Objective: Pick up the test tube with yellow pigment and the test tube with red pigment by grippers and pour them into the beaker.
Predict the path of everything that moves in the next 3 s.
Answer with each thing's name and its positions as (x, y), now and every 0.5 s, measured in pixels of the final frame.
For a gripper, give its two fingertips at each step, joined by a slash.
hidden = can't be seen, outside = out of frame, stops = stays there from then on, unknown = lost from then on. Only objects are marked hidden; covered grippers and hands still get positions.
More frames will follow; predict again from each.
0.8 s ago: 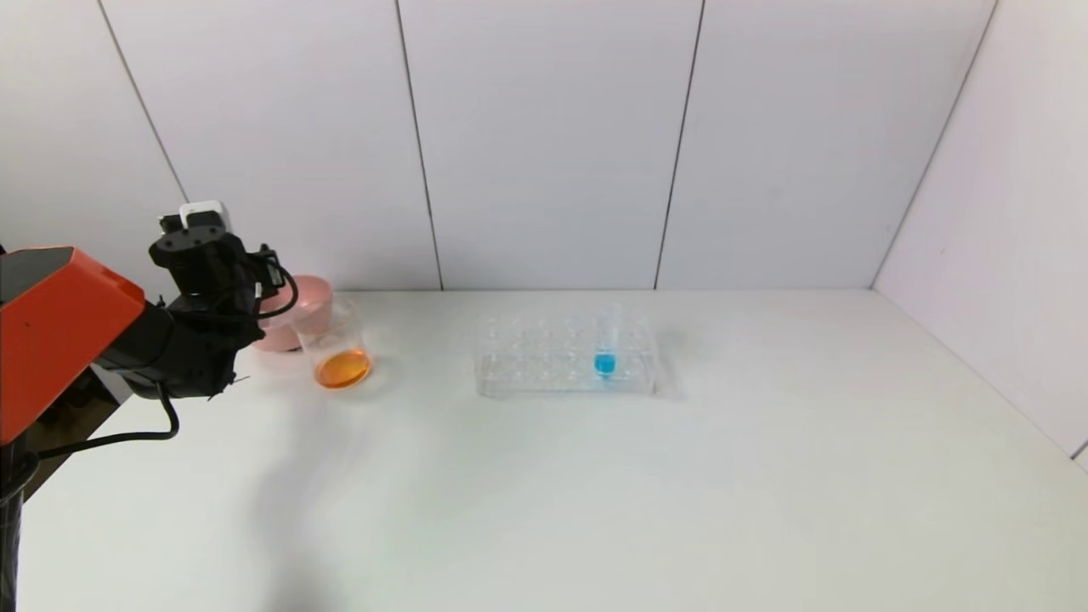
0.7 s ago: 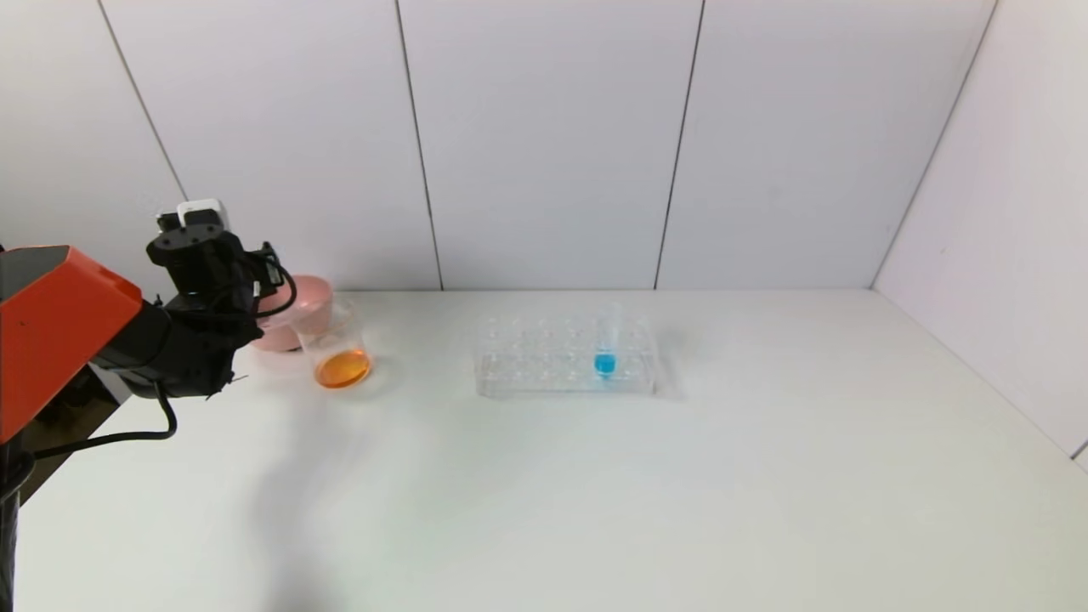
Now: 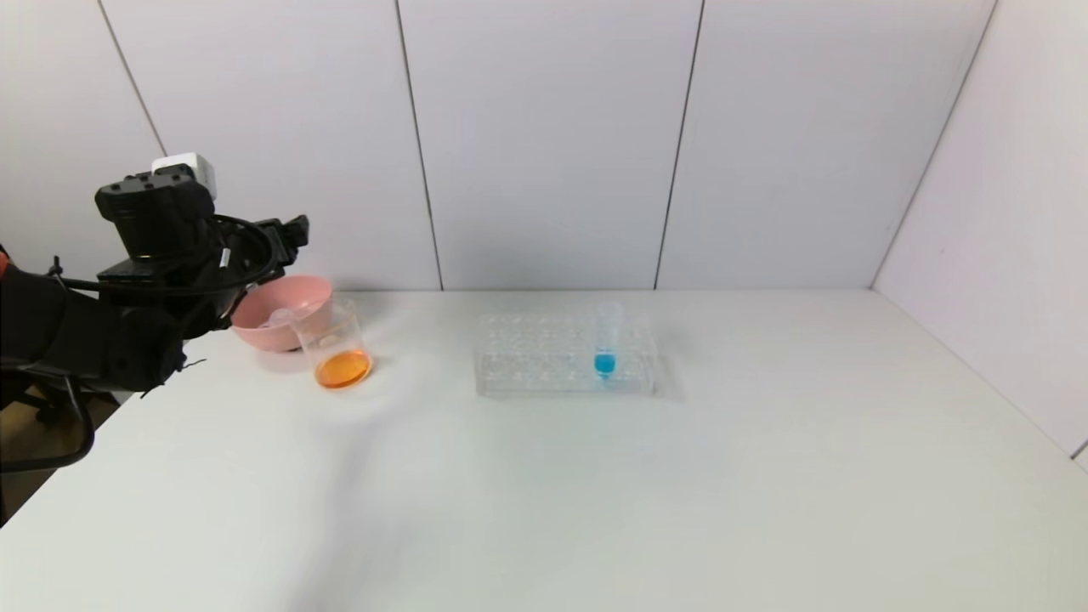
robot's left gripper: (219, 237)/(297, 219) (225, 209)/(316, 213) outside/(146, 214) outside outside outside outside

